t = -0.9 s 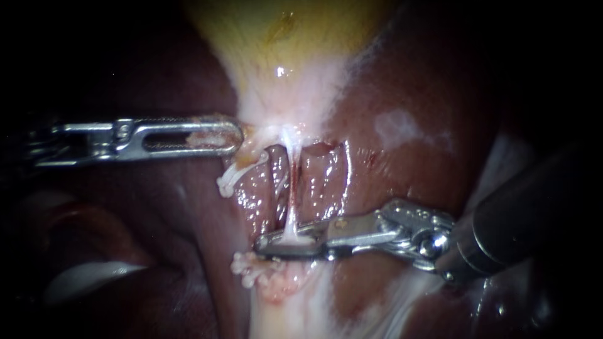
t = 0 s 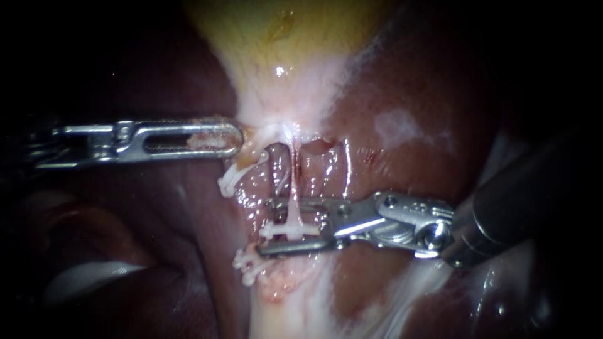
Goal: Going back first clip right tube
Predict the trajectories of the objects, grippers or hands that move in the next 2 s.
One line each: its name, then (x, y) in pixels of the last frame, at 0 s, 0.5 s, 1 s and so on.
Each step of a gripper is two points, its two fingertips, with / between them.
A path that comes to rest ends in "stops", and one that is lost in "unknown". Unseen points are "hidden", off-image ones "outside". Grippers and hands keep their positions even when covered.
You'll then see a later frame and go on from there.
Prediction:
cut duct stump with clip: (248, 161) (248, 161) (248, 161) (251, 162) (265, 166)
left gripper: (243, 138)/(239, 132) (243, 139)/(239, 133) (243, 139)/(239, 133) (248, 141)/(244, 135) (279, 146)/(274, 139)
right gripper: (269, 202)/(259, 250) (306, 198)/(296, 249) (344, 176)/(340, 234) (356, 169)/(357, 228) (358, 170)/(359, 229)

